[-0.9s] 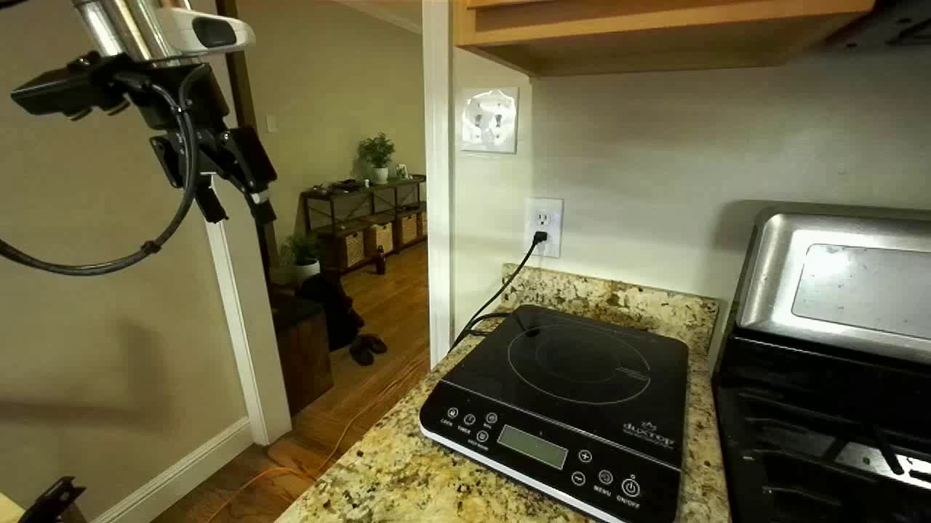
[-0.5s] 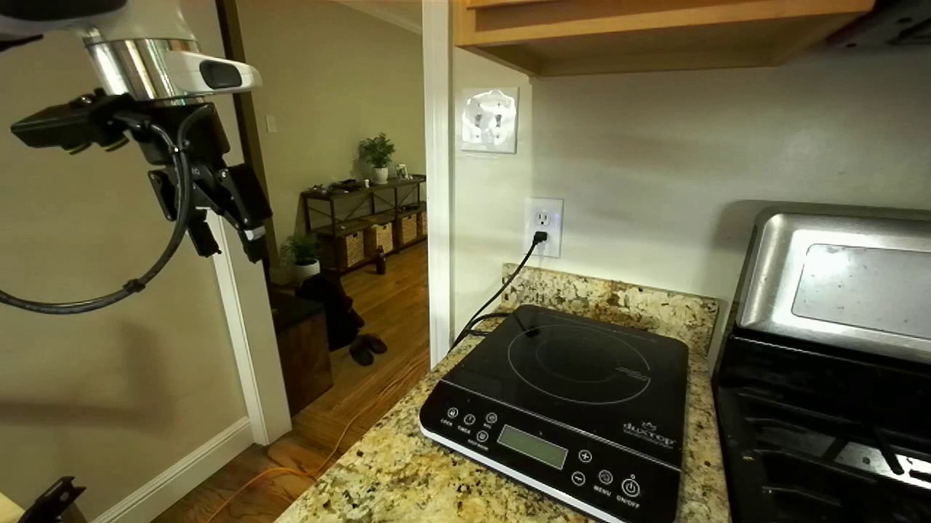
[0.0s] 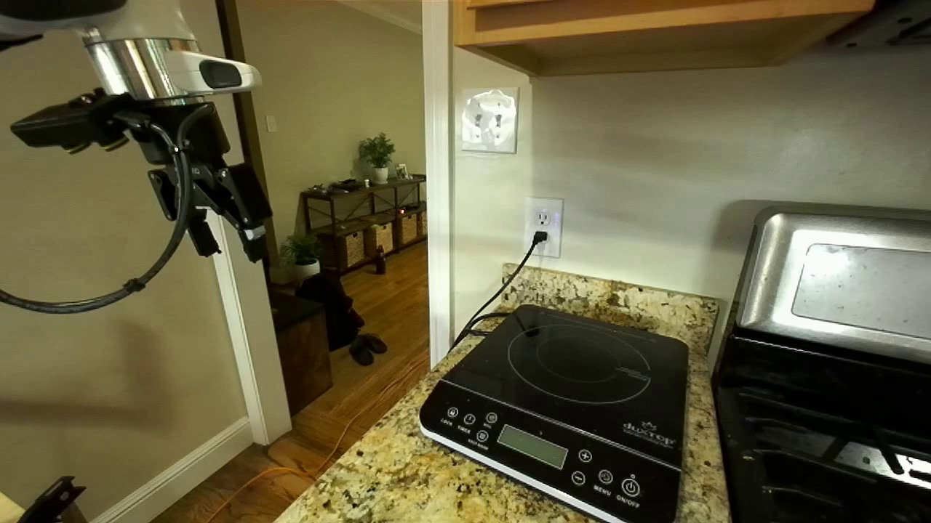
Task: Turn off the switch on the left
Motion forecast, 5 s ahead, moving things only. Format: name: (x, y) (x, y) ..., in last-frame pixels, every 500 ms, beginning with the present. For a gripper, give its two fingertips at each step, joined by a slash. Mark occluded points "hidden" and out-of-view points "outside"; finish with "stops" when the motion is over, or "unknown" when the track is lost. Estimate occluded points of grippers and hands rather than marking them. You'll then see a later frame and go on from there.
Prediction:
gripper: (259, 257)/(212, 252) (275, 234)/(231, 229) (327, 213)/(291, 206) (385, 192)/(358, 182) (389, 190)/(364, 179) (382, 186)/(364, 168) (395, 162)/(386, 137) (414, 152)/(411, 122) (415, 154)/(414, 123) (448, 152)/(451, 117) (464, 157)/(474, 121)

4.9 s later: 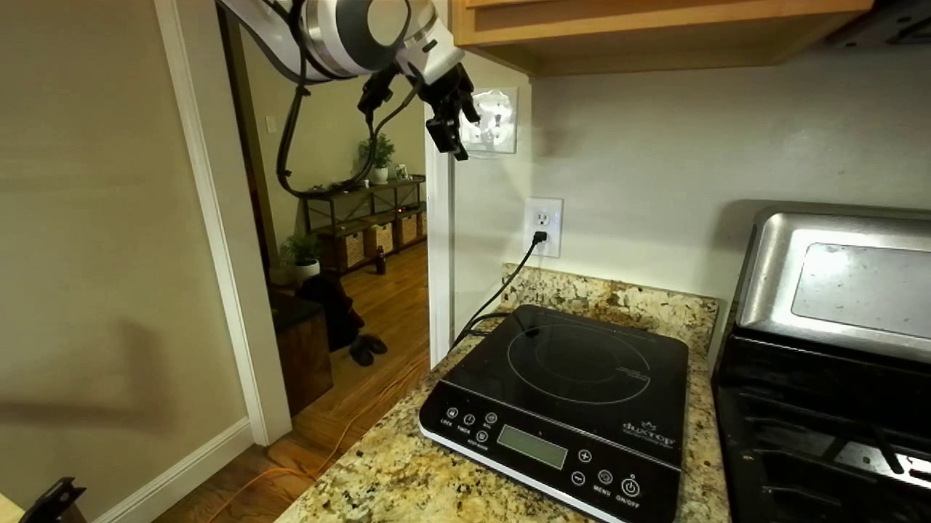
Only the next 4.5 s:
gripper: (465, 157)/(474, 121) (457, 150)/(467, 115) (460, 141)/(469, 106) (469, 142)/(477, 107) (472, 150)/(481, 116) (472, 152)/(481, 117) (471, 155)/(479, 121) (458, 186)/(469, 155) (387, 167)/(403, 144) (349, 165)/(367, 150)

